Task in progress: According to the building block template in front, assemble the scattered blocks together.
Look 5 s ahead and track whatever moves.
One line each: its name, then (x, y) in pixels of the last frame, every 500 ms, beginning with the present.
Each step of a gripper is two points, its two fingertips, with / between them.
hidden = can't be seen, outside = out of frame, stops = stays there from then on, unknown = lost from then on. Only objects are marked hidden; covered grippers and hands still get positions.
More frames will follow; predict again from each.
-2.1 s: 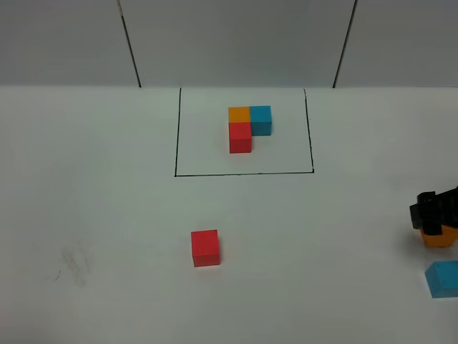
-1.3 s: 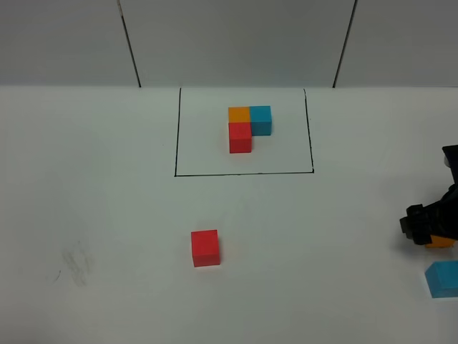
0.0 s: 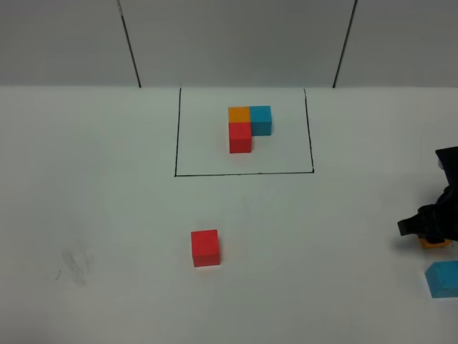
orange cube: (434, 233) (448, 189) (420, 135) (367, 116) (308, 91) (274, 108) (249, 139) (223, 170) (214, 184) (211, 190) (203, 196)
black robot gripper: (432, 239)/(425, 213) (450, 195)/(444, 167) (432, 149)/(422, 111) (380, 135)/(369, 98) (325, 109)/(313, 70) (289, 124)/(277, 87) (260, 152)/(247, 119) (230, 181)/(217, 150) (222, 193)/(207, 164) (221, 199)/(206, 171) (216, 205)/(199, 178)

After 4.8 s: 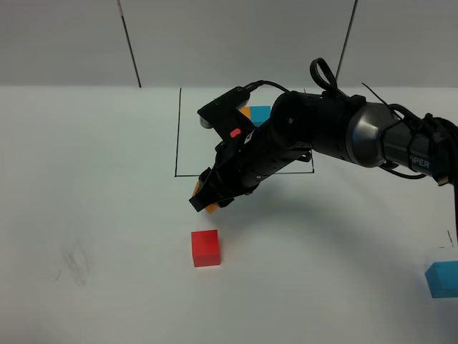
orange cube: (210, 195) (194, 195) (197, 195) (209, 193) (216, 190) (224, 186) (228, 186) (226, 180) (216, 158) (211, 176) (211, 199)
black robot gripper: (221, 204)/(205, 176) (204, 207)/(194, 180) (197, 208)/(199, 181) (209, 206)/(209, 181) (223, 202)/(211, 179) (238, 197)/(213, 177) (243, 197)/(215, 177) (241, 190)/(212, 171) (233, 169)/(201, 150) (228, 185)/(195, 171) (227, 206)/(195, 196)

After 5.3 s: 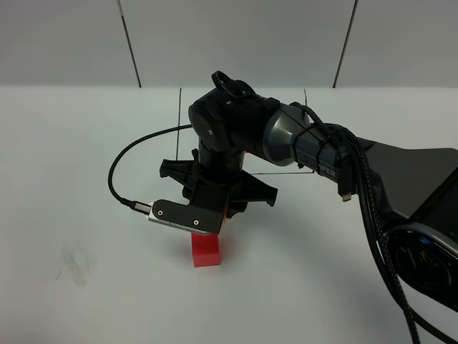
orange cube: (213, 208) (212, 209) (210, 220) (213, 229) (213, 229) (213, 229) (213, 229) (212, 227) (208, 223) stops
black robot gripper: (230, 214)/(198, 206) (230, 215)/(197, 207) (225, 226)/(195, 218) (229, 233)/(198, 226) (229, 233)/(198, 226) (229, 233)/(198, 226) (229, 233)/(198, 226) (228, 232)/(196, 224) (226, 230)/(189, 218) (229, 222)/(183, 205) (235, 195)/(185, 171)

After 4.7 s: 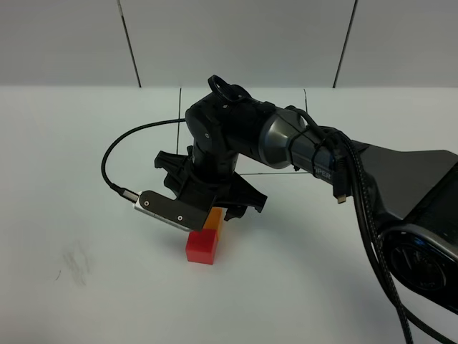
black robot gripper: (229, 217)/(182, 199) (238, 183)/(188, 156) (236, 165)/(230, 144) (251, 147)/(240, 124) (284, 118)/(265, 92) (355, 104)/(337, 74) (408, 159)/(392, 124) (437, 228)/(423, 191) (440, 273)/(428, 237) (433, 286)/(422, 250) (429, 300)/(417, 265)

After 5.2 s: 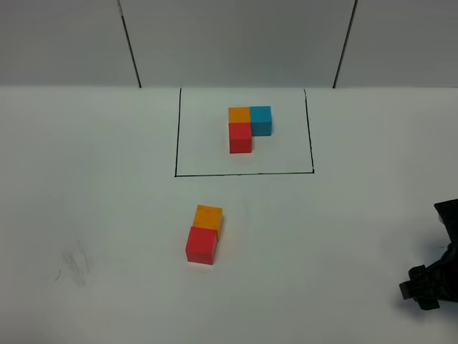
blue cube: hidden hidden hidden (442, 265) (423, 245) (393, 215) (363, 184) (329, 177) (292, 188) (258, 199) (239, 214)
black robot gripper: (427, 307)/(416, 272) (432, 300)/(420, 265) (437, 291)/(425, 257) (442, 282)/(430, 250) (424, 259)/(416, 228) (393, 229)/(392, 198) (362, 198)/(368, 168) (327, 191)/(335, 163) (289, 200)/(295, 173) (255, 211)/(259, 186) (237, 226)/(241, 201)

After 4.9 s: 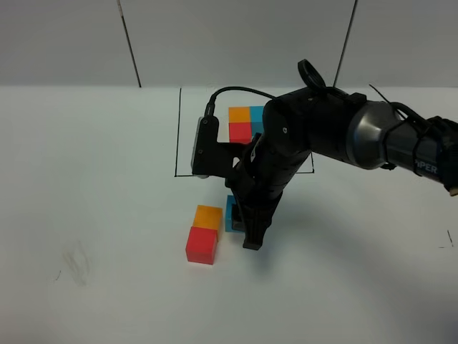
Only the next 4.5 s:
orange cube: (208, 223) (208, 223) (208, 223) (208, 223) (208, 223) (208, 223) (207, 220) (206, 219) (205, 217) (203, 214)
red cube: (202, 245) (202, 245) (202, 245) (202, 245) (202, 245) (201, 245) (201, 243) (201, 242) (200, 239) (198, 236)
blue cube: (240, 214) (234, 214) (232, 213) (233, 217) (235, 226) (234, 230) (232, 225) (232, 222) (231, 220) (229, 219)
black robot gripper: (238, 226)/(242, 201) (231, 225)/(237, 201) (229, 224)/(235, 200) (230, 228)/(236, 204) (231, 236)/(238, 213) (230, 239)/(237, 217) (229, 235)/(235, 212) (229, 233)/(235, 210) (228, 231)/(233, 207) (226, 230)/(232, 206)

